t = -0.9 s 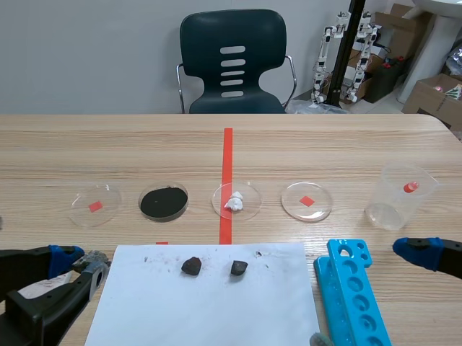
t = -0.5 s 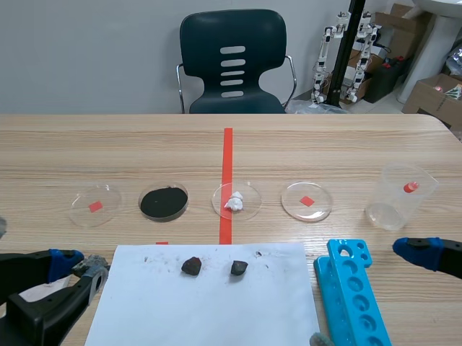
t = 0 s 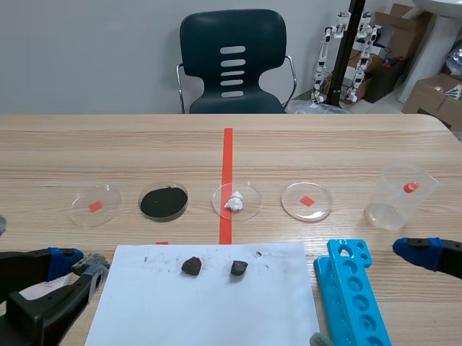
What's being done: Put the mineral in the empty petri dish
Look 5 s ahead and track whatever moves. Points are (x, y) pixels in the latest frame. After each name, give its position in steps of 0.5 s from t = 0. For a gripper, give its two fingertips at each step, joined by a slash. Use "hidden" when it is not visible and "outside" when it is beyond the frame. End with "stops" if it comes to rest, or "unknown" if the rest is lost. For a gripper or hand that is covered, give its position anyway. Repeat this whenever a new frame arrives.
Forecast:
robot's left gripper: (85, 263)/(98, 271) (96, 215)/(109, 221) (92, 174)/(102, 174) (83, 191)/(92, 190) (85, 201)/(94, 200) (92, 199)/(101, 198) (89, 201)/(98, 200) (87, 201)/(96, 200) (72, 204)/(109, 201) (60, 191)/(113, 191) (61, 193)/(114, 192)

